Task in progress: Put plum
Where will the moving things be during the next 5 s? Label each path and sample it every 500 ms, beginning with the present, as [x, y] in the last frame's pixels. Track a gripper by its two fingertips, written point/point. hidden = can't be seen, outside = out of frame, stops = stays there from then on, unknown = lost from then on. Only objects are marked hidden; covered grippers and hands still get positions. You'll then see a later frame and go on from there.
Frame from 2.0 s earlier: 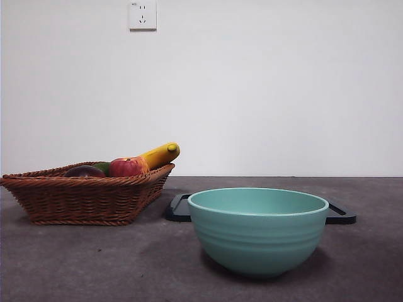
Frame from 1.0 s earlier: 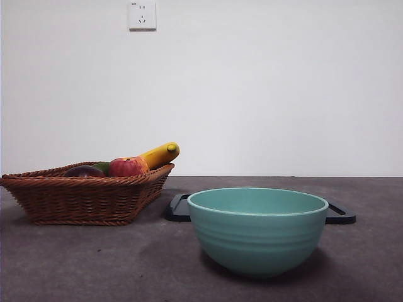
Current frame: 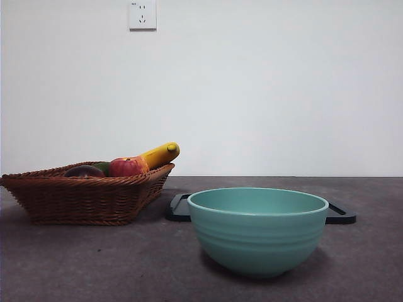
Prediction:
dark red plum: [84, 182] [84, 182] [84, 182] [84, 182] [84, 182] [84, 182] [95, 143] [161, 60] [234, 127] [252, 201] [259, 221]
left gripper: outside outside outside [59, 116]/[110, 103] [67, 171]/[116, 164] [68, 194]/[112, 190] [79, 147]/[118, 149] [145, 74]/[188, 56] [215, 138]/[268, 127] [236, 208]/[289, 216] [242, 217]/[296, 227]

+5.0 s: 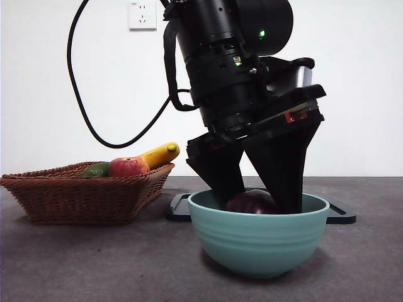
dark red plum: [259, 221] [263, 222] [263, 222] [263, 222] [263, 222] [263, 222] [263, 222] [264, 222] [262, 200] [252, 173] [253, 181]
teal bowl: [258, 231] [258, 231] [258, 231] [258, 231] [258, 231] [258, 231] [258, 231] [259, 231] [258, 209] [248, 181] [250, 187]
left gripper: [242, 218]/[297, 228] [249, 171]/[301, 165] [151, 7]/[177, 0] [79, 37]/[112, 1] [57, 85]/[88, 19] [53, 93]/[84, 22] [53, 93]/[84, 22] [53, 93]/[85, 22] [58, 90]/[88, 20] [60, 88]/[91, 18] [60, 88]/[91, 18]
right gripper: outside outside outside outside outside [353, 21]/[391, 68] [302, 158]/[343, 175] [295, 212]/[323, 213] [292, 195]/[301, 194] [281, 169]/[288, 170] [279, 178]/[285, 179]

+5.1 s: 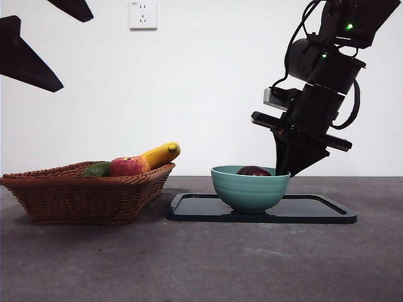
left gripper: [60, 88]/[91, 18] [59, 89]/[89, 20] [59, 89]/[89, 19] [60, 88]/[90, 18] [61, 88]/[91, 18] [93, 67]/[124, 10] [160, 59]/[193, 25] [216, 104]/[250, 82] [239, 152]/[273, 144] [244, 176]/[276, 172] [245, 180]/[275, 180]
right gripper: [278, 179]/[285, 181] [275, 176]/[290, 182] [308, 37]/[325, 46] [359, 15]/[377, 34] [379, 26]/[394, 49] stops

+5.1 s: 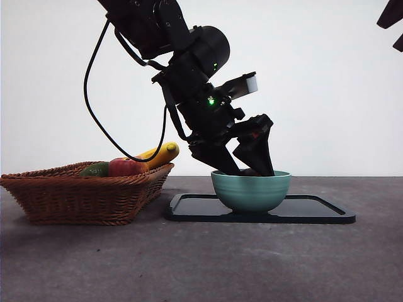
dark red plum: [255, 184] [259, 184] [261, 175] [225, 79] [127, 11] [84, 103] [86, 172] [88, 182] stops
left gripper: [245, 181]/[275, 181] [253, 182]/[274, 182] [253, 170]/[273, 168] [215, 75]/[235, 65] [114, 9]/[137, 4] [71, 96]/[94, 92] [76, 166]/[100, 161] [72, 144]/[104, 136] [65, 84]/[99, 55] [50, 46]/[78, 0] [38, 45]/[66, 0]
right gripper: [380, 26]/[395, 49] [380, 26]/[395, 49] [379, 26]/[395, 49] [379, 26]/[395, 49] [376, 24]/[392, 47] [374, 23]/[390, 45] [374, 23]/[390, 45] [374, 23]/[390, 45] [374, 23]/[390, 45] [374, 23]/[390, 45] [352, 39]/[372, 58]

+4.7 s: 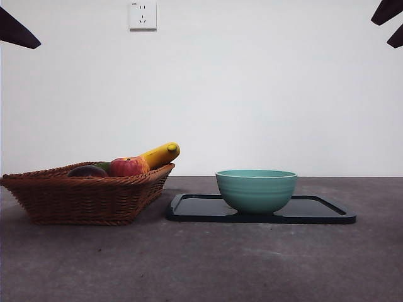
teal bowl: [256, 191] [256, 191] [256, 191] [256, 191] [255, 190] [264, 121] [274, 80] [264, 186] [259, 216] [256, 232] [256, 232]
right gripper: [374, 23]/[390, 45] [332, 53]/[356, 70] [291, 100]/[319, 110] [275, 165]/[303, 172] [283, 181]/[290, 181] [295, 110]/[303, 111] [309, 66]/[320, 69] [297, 173]/[309, 174] [287, 195]/[310, 196] [284, 137]/[312, 145] [310, 21]/[335, 37]

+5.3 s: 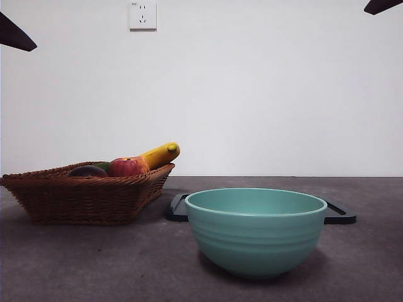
left gripper: [35, 48]/[63, 0] [38, 38]/[58, 3] [44, 20]/[49, 10] [45, 18]/[48, 12] [45, 18]/[48, 12] outside outside outside outside outside outside
right gripper: [343, 0]/[368, 12] [349, 0]/[367, 8] [359, 0]/[366, 0] outside outside outside outside outside outside outside outside

